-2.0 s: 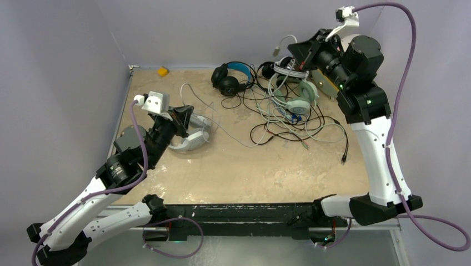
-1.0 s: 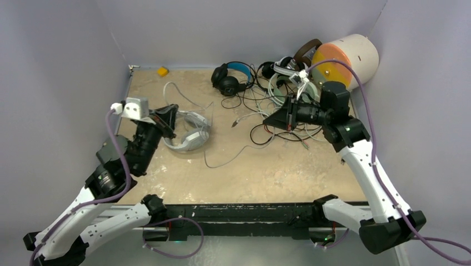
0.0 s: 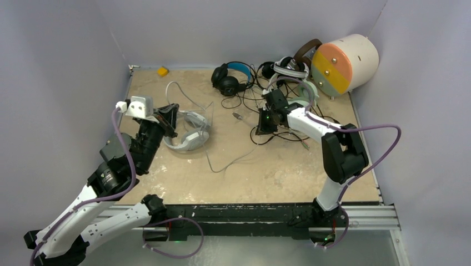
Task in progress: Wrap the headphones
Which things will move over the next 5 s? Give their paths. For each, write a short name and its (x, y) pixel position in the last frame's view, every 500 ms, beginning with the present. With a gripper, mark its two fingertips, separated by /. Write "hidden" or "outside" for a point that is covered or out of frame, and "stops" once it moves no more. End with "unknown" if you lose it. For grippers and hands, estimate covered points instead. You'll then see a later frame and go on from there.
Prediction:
robot's left gripper: (178, 103)/(179, 103) (198, 109)/(199, 110) (190, 108)/(191, 108) (190, 108)/(191, 108) (215, 119)/(216, 119) (229, 134)/(230, 134) (214, 140)/(233, 145) (180, 132)/(196, 129) (162, 137)/(173, 126) (162, 145)/(170, 131) (164, 150)/(172, 136)
robot's right gripper: (258, 133)/(258, 133) (293, 129)/(293, 129) (240, 128)/(240, 128) (249, 135)/(249, 135) (298, 136)/(298, 136) (274, 122)/(274, 122) (272, 127)/(284, 128) (247, 132)/(259, 129) (214, 144)/(228, 136) (195, 123)/(211, 116) (196, 123)/(209, 114)

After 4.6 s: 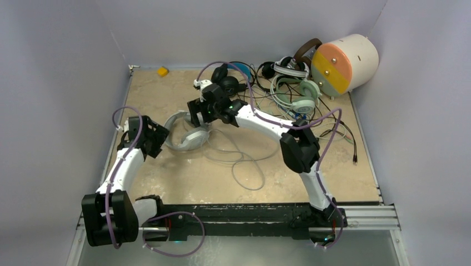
white wired headphones: (187, 132) (193, 132) (208, 141) (220, 149) (230, 154) (230, 154) (230, 154) (229, 152) (229, 149) stops
robot's left gripper: (161, 148)/(170, 133) (164, 149)/(173, 135) (176, 137)/(187, 128) (193, 141)/(206, 136) (202, 146)/(216, 145) (202, 145)/(217, 147) (205, 143)/(213, 145) (207, 145)/(208, 145) (204, 142)/(205, 142) stops
robot's right gripper: (192, 121)/(209, 114) (198, 123)/(208, 115) (223, 136)/(229, 132) (246, 148)/(251, 144) (247, 150)/(252, 147) (247, 150)/(252, 147) (247, 151)/(252, 147) (243, 147)/(253, 141) (246, 139)/(263, 130) (250, 137)/(268, 129) (250, 134)/(265, 127)

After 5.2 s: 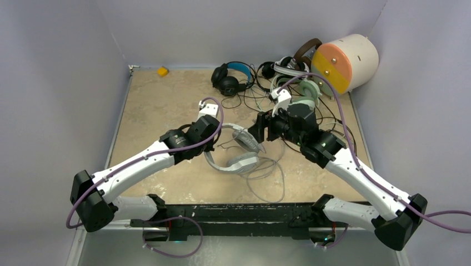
white wired headphones: (233, 148) (235, 146) (227, 131) (228, 120) (229, 108) (213, 89) (197, 75) (186, 77) (205, 109) (211, 137) (218, 145)
robot's left gripper: (207, 140)/(209, 140) (209, 138)/(210, 138) (196, 129)/(197, 129) (195, 108)/(197, 108) (200, 104)/(201, 104) (199, 96)/(200, 96) (167, 78)/(168, 77) (160, 88)/(161, 87) (184, 108)/(185, 108) (189, 123)/(190, 123) (201, 129)/(202, 130)
robot's right gripper: (249, 129)/(262, 122) (251, 127)/(270, 117) (267, 130)/(287, 125) (255, 153)/(269, 143) (229, 148)/(240, 138) (224, 156)/(225, 155) (221, 178)/(221, 178) (215, 163)/(215, 163) (224, 128)/(224, 128) (242, 112)/(242, 112) (242, 109)/(242, 109)

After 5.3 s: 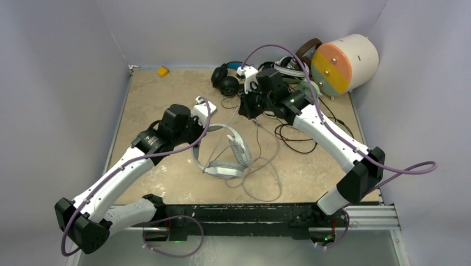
white wired headphones: (222, 152) (227, 145) (231, 138) (235, 125) (227, 99) (209, 77) (202, 83) (205, 108) (208, 132) (218, 140) (224, 143)
robot's left gripper: (205, 133)/(206, 134) (207, 135)/(208, 136) (210, 123)/(212, 124) (213, 117)/(214, 117) (205, 93)/(207, 93) (182, 78)/(184, 77) (168, 85)/(170, 84) (173, 107)/(174, 107) (183, 123)/(184, 124) (196, 126)/(197, 126) (205, 129)/(206, 130)
robot's right gripper: (240, 111)/(240, 111) (248, 126)/(248, 126) (239, 125)/(240, 124) (230, 130)/(232, 129) (221, 140)/(223, 138) (211, 164)/(212, 162) (207, 165)/(207, 163) (207, 155)/(207, 155) (219, 143)/(219, 143) (239, 123)/(239, 123) (242, 123)/(242, 123)

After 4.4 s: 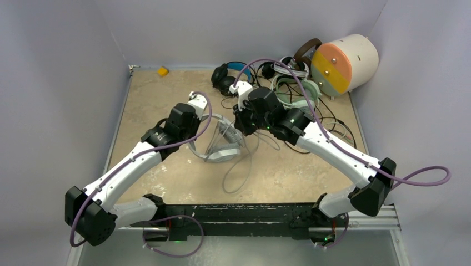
white wired headphones: (216, 140) (223, 143) (229, 146) (234, 148) (235, 151) (234, 151) (237, 141) (239, 125) (237, 104) (236, 93) (233, 87)
robot's left gripper: (192, 126)/(194, 126) (203, 129)/(204, 129) (210, 131)/(211, 132) (219, 134)/(220, 135) (218, 134)/(219, 135) (217, 134)/(218, 135) (220, 129)/(221, 130) (213, 113)/(214, 113) (214, 95)/(215, 95) (210, 88)/(211, 88) (204, 79)/(205, 79)
robot's right gripper: (236, 124)/(236, 124) (241, 124)/(241, 124) (243, 121)/(243, 121) (253, 127)/(254, 126) (251, 119)/(252, 118) (259, 124)/(260, 123) (259, 115)/(260, 115) (255, 113)/(256, 113) (250, 114)/(251, 113) (248, 117)/(251, 116) (246, 122)/(251, 120)

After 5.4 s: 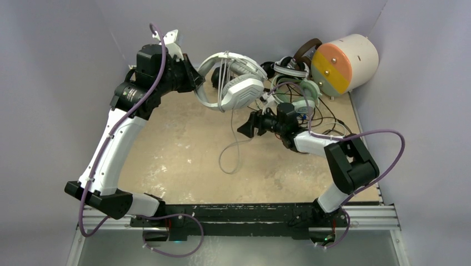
white wired headphones: (231, 82) (229, 80) (213, 77) (197, 73) (185, 73) (188, 86) (202, 107) (211, 126) (218, 139) (222, 145) (224, 150)
robot's left gripper: (203, 78)/(204, 78) (203, 78)/(204, 77) (200, 74)/(202, 74) (173, 69)/(175, 68) (160, 83)/(161, 83) (165, 88)/(166, 88) (175, 102)/(177, 102) (187, 116)/(188, 116) (197, 123)/(198, 123) (201, 127)/(202, 128) (209, 131)/(210, 132)
robot's right gripper: (237, 129)/(247, 124) (226, 139)/(235, 133) (224, 143)/(224, 143) (220, 166)/(220, 166) (225, 155)/(225, 155) (237, 131)/(237, 131) (243, 118)/(243, 118) (235, 110)/(235, 110) (228, 108)/(228, 108) (235, 96)/(235, 96) (247, 96)/(247, 96)

